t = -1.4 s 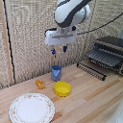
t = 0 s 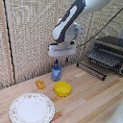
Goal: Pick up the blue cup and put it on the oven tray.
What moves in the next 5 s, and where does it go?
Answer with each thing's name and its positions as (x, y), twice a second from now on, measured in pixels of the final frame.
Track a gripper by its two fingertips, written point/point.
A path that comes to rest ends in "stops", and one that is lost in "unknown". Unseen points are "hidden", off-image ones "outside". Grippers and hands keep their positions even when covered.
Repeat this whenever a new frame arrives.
blue cup: (57, 73) (57, 73) (56, 73) (57, 71) (57, 68) (61, 56) (68, 46) (77, 39) (86, 38) (96, 40) (101, 44)
gripper: (67, 61)/(57, 63) (67, 68)/(57, 70) (66, 72)/(57, 73) (63, 72)/(60, 73) (62, 69)/(62, 69) (65, 56)/(65, 56) (73, 46)/(72, 46) (82, 41)/(81, 41) (93, 36)/(92, 36) (103, 39)/(103, 39) (110, 45)/(110, 45)

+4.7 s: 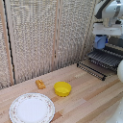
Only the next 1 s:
blue cup: (100, 41) (101, 46) (103, 52)
gripper: (106, 42)/(106, 42) (111, 48)/(111, 48) (111, 53)/(110, 53)

